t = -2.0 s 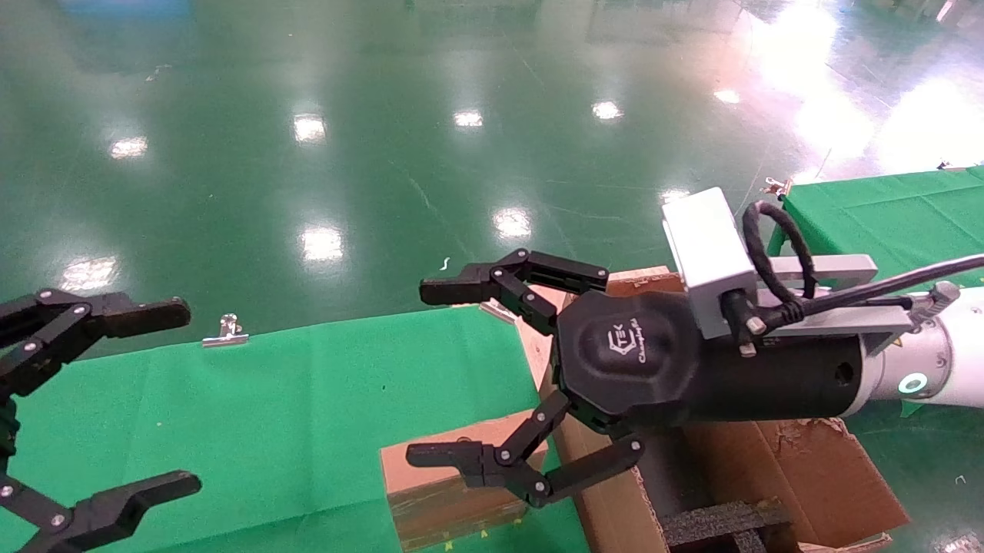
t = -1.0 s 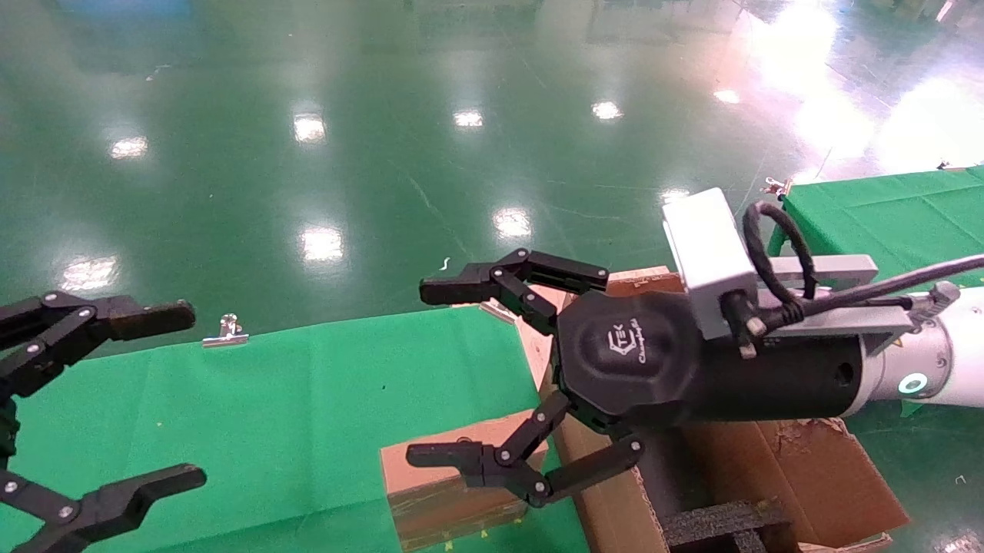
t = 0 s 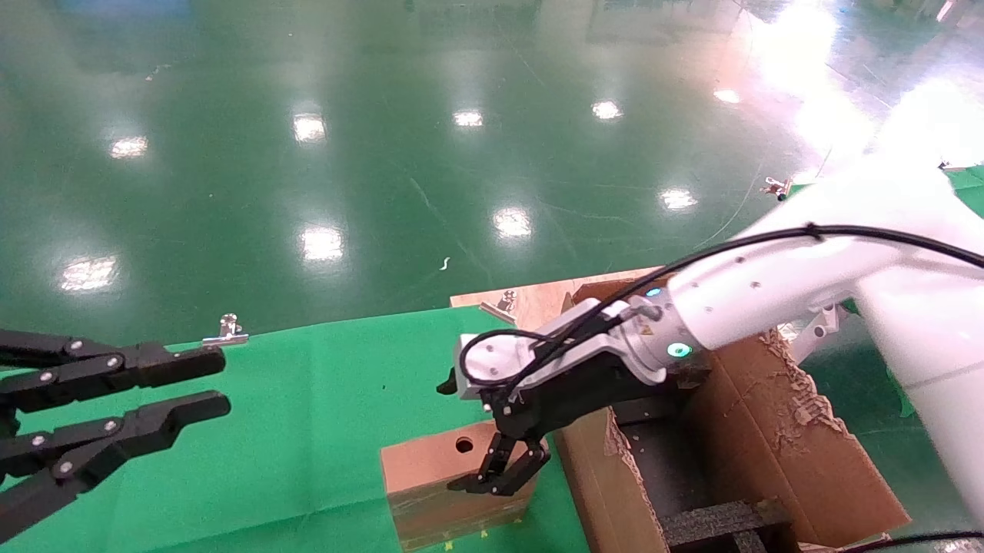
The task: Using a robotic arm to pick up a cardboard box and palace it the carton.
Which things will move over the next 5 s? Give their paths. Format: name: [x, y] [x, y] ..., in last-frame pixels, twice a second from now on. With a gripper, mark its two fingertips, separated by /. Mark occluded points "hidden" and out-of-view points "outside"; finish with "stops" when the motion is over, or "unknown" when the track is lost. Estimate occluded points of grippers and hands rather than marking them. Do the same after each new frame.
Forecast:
small brown cardboard box: [463, 482] [463, 482] [463, 482] [459, 458] [452, 418] [446, 378] [454, 238] [592, 233] [743, 300] [756, 316] [761, 329]
robot's left gripper: [147, 418]/[142, 367] [149, 397]/[148, 385] [149, 399]/[147, 383] [145, 424]/[139, 362] [128, 462]/[118, 338] [115, 479]/[105, 329] stops
robot's right gripper: [453, 476]/[443, 400] [474, 479]/[453, 410] [472, 480]/[450, 413] [469, 476]/[451, 419] [458, 459]/[449, 429] [445, 358]/[441, 340] [470, 230]/[466, 210] [603, 215]/[603, 196] [751, 274]/[753, 258] [783, 304]/[785, 288] [775, 294]/[781, 281]

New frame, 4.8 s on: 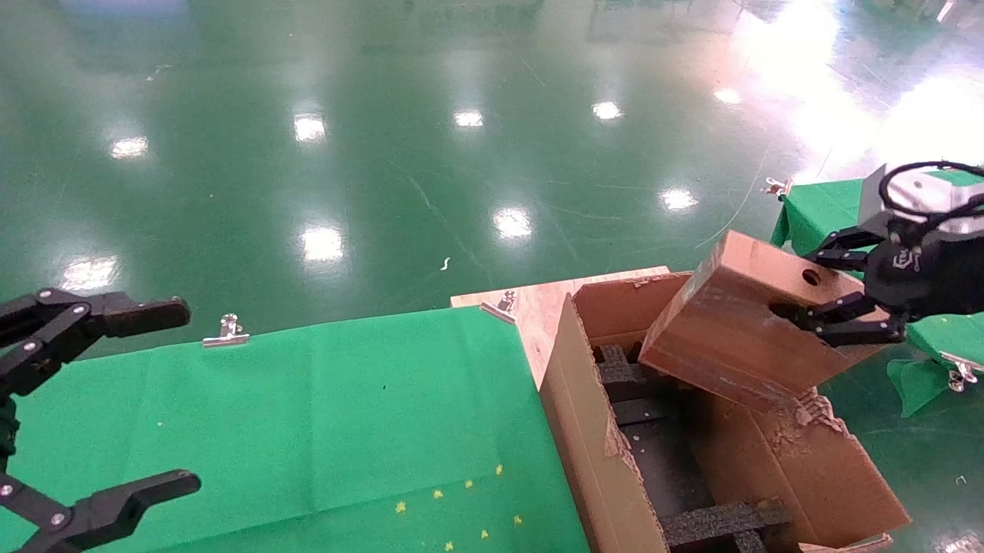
small brown cardboard box: [761, 320] [761, 343] [765, 361] [775, 369] [783, 376] [787, 387] [784, 396] [773, 404] [762, 412] [753, 419] [744, 425]
robot's right gripper: [778, 296]/[781, 281] [772, 310]/[781, 300] [765, 340]/[777, 334] [781, 337]/[794, 333] [783, 354]/[794, 351] [787, 362]/[796, 360] [787, 381]/[796, 379] [772, 378]/[780, 376] [760, 389]/[768, 386] [752, 400]/[760, 398] [734, 407]/[742, 404]

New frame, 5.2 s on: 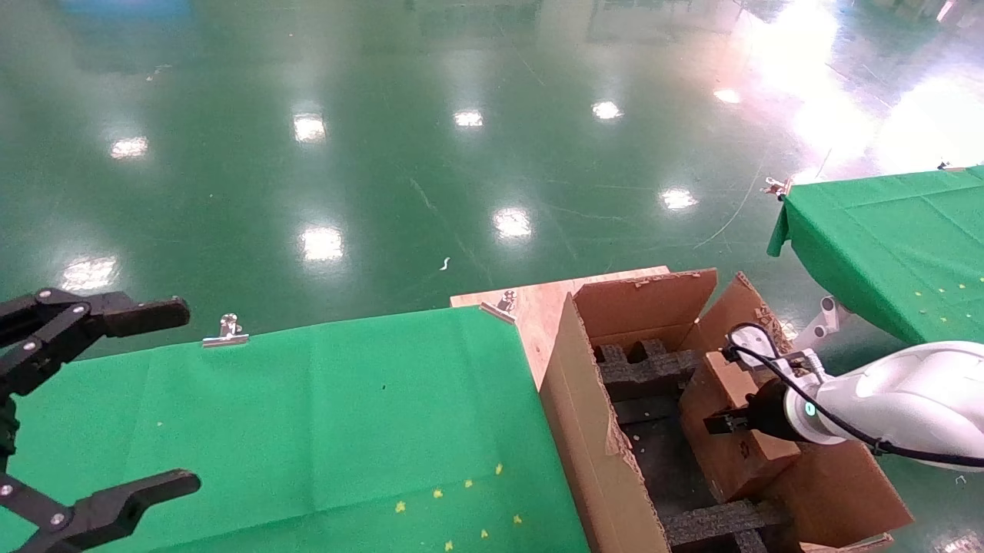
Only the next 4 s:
small brown cardboard box: [740, 427] [736, 435] [727, 442] [718, 449] [710, 455] stops
robot's right gripper: [728, 410]/[735, 407] [725, 424]/[732, 421] [723, 426]/[731, 423] [721, 421]/[740, 414] [692, 362]/[730, 348] [652, 247]/[703, 229] [639, 222]/[692, 204] [593, 273]/[640, 249] [524, 330]/[561, 294]

